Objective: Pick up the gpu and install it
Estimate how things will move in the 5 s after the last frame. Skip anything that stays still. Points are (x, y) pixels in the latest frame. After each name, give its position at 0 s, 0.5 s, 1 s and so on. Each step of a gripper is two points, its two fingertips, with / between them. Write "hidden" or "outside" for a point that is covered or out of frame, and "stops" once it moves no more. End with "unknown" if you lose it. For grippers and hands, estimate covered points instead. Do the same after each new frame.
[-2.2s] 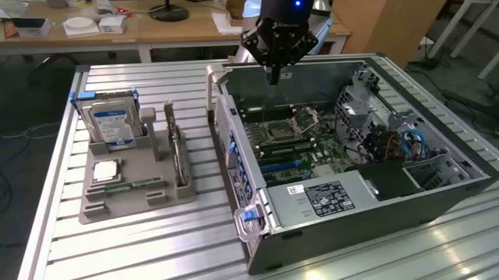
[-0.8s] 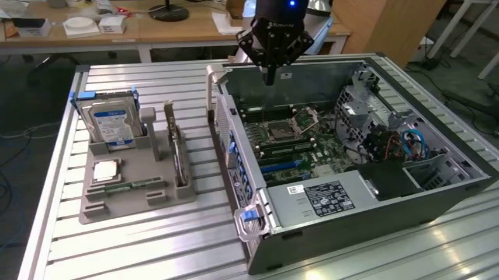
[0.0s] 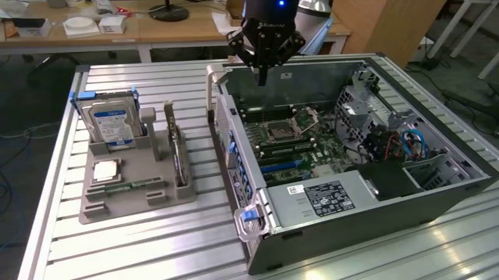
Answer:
gripper: (261, 83)/(260, 83) (254, 83)/(254, 83) (246, 84)/(246, 84) (239, 85)/(238, 85) (232, 86)/(232, 86) (226, 86)/(226, 86) (216, 87)/(216, 87) (207, 88)/(207, 88) (198, 89)/(198, 89) (189, 90)/(189, 90) (181, 92)/(181, 92)

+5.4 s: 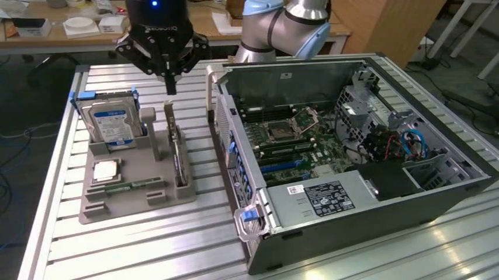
gripper: (173, 93)/(173, 93) (165, 94)/(165, 94) (162, 94)/(162, 94) (162, 94)/(161, 94) (162, 94)/(161, 94) (163, 94)/(160, 95) (170, 95)/(154, 96) (174, 95)/(147, 97) (176, 98)/(146, 101) (176, 102)/(146, 105) (176, 105)/(146, 109)

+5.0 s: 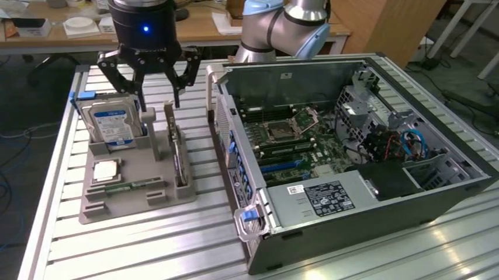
gripper: (176, 105)/(146, 109) (176, 110)/(147, 113) (177, 114)/(148, 118) (178, 119)/(149, 123) (178, 124)/(150, 127) (179, 128)/(151, 131) (180, 132)/(152, 136) (181, 137)/(153, 140) (184, 139)/(157, 143) (187, 142)/(160, 146) (187, 145)/(161, 149)

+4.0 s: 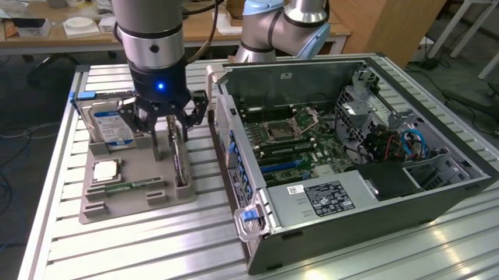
gripper: (184, 139)/(157, 143) (187, 142)/(160, 146) (187, 145)/(161, 149) (188, 148)/(162, 152) (188, 151)/(163, 155) (188, 152)/(163, 156) (188, 153)/(163, 157) (189, 156)/(164, 160) (189, 156)/(164, 160) (188, 154)/(164, 158) (188, 152)/(164, 156)

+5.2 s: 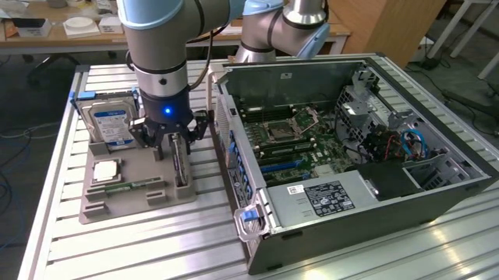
graphics card: (176, 147) (176, 147) (176, 147) (176, 147) (175, 148) (175, 148) (175, 148) (175, 146) (174, 143) (173, 139) (172, 135)
gripper: (188, 152)/(164, 156) (188, 152)/(164, 156) (188, 152)/(164, 156) (185, 153)/(167, 156) (180, 154)/(172, 155) (180, 154)/(172, 155) (180, 154)/(172, 155) (180, 153)/(172, 154) (179, 149)/(171, 151) (179, 145)/(170, 147) (178, 141)/(169, 143)

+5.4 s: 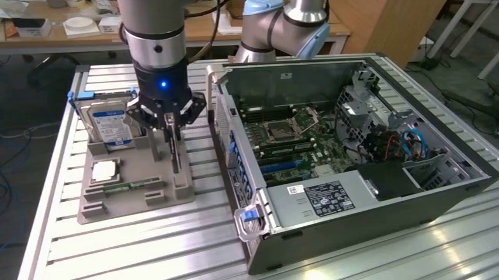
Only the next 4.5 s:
graphics card: (172, 132) (171, 129) (170, 126) (170, 123) (169, 119) (169, 117) (168, 114) (168, 113) (168, 110) (168, 107)
gripper: (178, 139)/(169, 140) (177, 136)/(168, 137) (177, 134)/(168, 135) (176, 130)/(167, 131) (176, 126)/(167, 127) (175, 123)/(166, 124) (175, 121)/(166, 122) (175, 119)/(165, 121) (174, 117)/(165, 118) (174, 113)/(164, 114)

